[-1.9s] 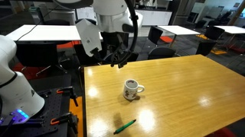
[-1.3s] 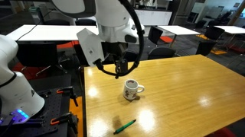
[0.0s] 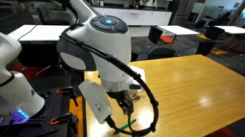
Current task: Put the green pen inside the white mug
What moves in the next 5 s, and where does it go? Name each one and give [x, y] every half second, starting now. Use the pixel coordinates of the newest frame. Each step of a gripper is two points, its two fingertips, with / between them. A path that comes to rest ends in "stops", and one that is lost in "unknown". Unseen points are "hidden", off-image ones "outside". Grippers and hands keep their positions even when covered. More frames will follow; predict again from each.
gripper: [126, 113]/[113, 98] [127, 124]/[114, 109] [126, 129]/[113, 115] [126, 134]/[114, 120] outside/[113, 123] outside/[113, 124] [124, 135]/[113, 123] [125, 135]/[114, 123] [128, 135]/[117, 122] [130, 135]/[121, 122] [130, 135]/[123, 124]

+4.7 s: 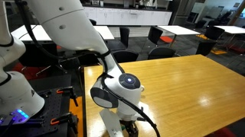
green pen: [125, 127] [125, 127] hidden hidden [135, 109] [132, 96] [129, 83] [129, 79] [134, 72] [134, 69] [133, 68]
gripper: [130, 135]/[121, 122] [130, 134]/[125, 126] [129, 130]/[128, 129] [133, 124]/[132, 122] [137, 110]/[136, 109] [134, 96]/[133, 94] [132, 83]/[130, 82] [131, 79]/[130, 78] [135, 72]/[134, 72] [135, 68]/[135, 67] [134, 68]/[134, 68]

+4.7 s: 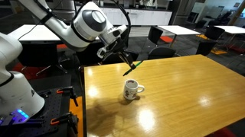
green pen: [133, 68] [133, 68] [133, 67] [133, 67] [135, 67] [137, 66] [138, 67] [139, 70] [139, 73] [138, 74] [136, 79]
gripper: [134, 68]/[134, 68] [135, 68]/[134, 68] [134, 67]/[133, 67] [134, 65]/[134, 65] [135, 67]/[135, 67] [137, 67]/[137, 66] [138, 68]/[138, 67] [139, 71]/[139, 70] [139, 73]/[139, 73] [138, 75]/[138, 75] [137, 76]/[137, 76]

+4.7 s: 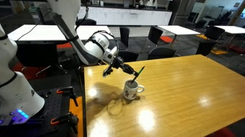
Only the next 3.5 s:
green pen: [138, 75] [135, 81] [132, 87] stops
gripper: [137, 76]/[137, 75] [137, 77]/[137, 76] [136, 77]/[136, 75] [133, 73]/[132, 69] [133, 65]/[131, 61] [131, 63]/[128, 58] [123, 68]/[119, 62] [118, 62]/[114, 56]

